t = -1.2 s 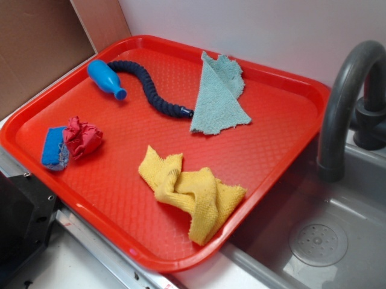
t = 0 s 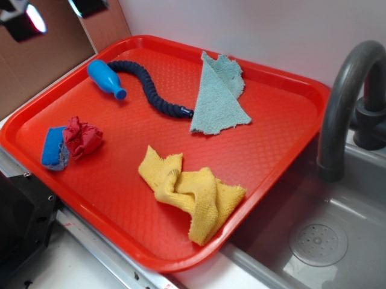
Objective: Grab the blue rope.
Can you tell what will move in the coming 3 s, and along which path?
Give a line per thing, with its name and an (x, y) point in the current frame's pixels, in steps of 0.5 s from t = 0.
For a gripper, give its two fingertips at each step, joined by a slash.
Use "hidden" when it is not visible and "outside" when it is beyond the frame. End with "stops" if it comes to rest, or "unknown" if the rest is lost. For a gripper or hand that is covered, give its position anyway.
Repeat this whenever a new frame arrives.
dark blue rope: (149, 89) (149, 89) (149, 89) (149, 89) (150, 90) (144, 69) (139, 49)
robot's right gripper: (48, 38)/(98, 19) (100, 70)/(141, 45) (125, 88)/(162, 63) (146, 115)/(184, 95) (157, 120)/(183, 107) (157, 120)/(173, 112) (128, 75)/(145, 70)

